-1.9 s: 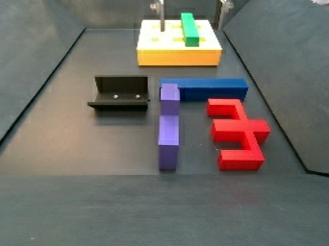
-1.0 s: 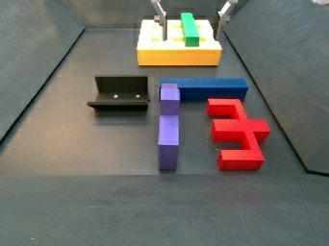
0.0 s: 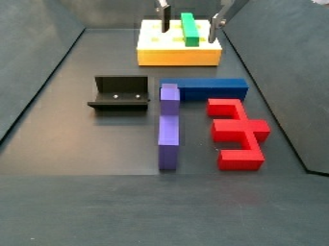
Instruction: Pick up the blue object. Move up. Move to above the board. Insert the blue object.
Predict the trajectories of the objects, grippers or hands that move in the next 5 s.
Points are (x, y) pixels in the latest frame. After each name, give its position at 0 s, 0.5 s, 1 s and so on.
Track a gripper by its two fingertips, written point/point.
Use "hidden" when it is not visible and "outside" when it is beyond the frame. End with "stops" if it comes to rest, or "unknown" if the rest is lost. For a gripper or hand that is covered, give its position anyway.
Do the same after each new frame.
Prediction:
gripper: (166, 30)/(208, 40) (168, 27)/(204, 41) (175, 30)/(198, 47) (181, 35)/(193, 54) (186, 40)/(188, 60) (190, 52)/(192, 72) (188, 67)/(190, 87) (192, 76)/(194, 95) (195, 78)/(198, 97) (199, 78)/(202, 98) (200, 84)/(201, 93)

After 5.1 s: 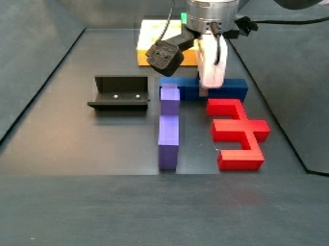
blue rectangular bar: (203, 89) (202, 88) (204, 88) (203, 81) (214, 29) hidden hidden hidden hidden hidden hidden
gripper: (200, 84)/(201, 93) (198, 83)/(200, 92) (200, 84)/(201, 92) (199, 77)/(201, 86) (210, 28)/(213, 36) outside outside outside outside outside outside

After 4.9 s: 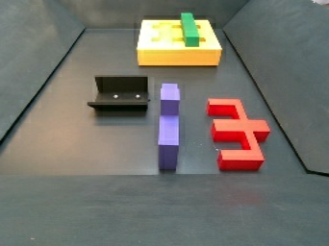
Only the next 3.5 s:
blue rectangular bar: hidden hidden hidden (165, 6) (162, 22) (163, 24) (165, 27) (166, 29)
gripper: outside outside outside (154, 2)/(167, 2) (153, 22)/(165, 22) (156, 24)/(168, 24) (159, 26)/(171, 26) (156, 26)/(168, 26)

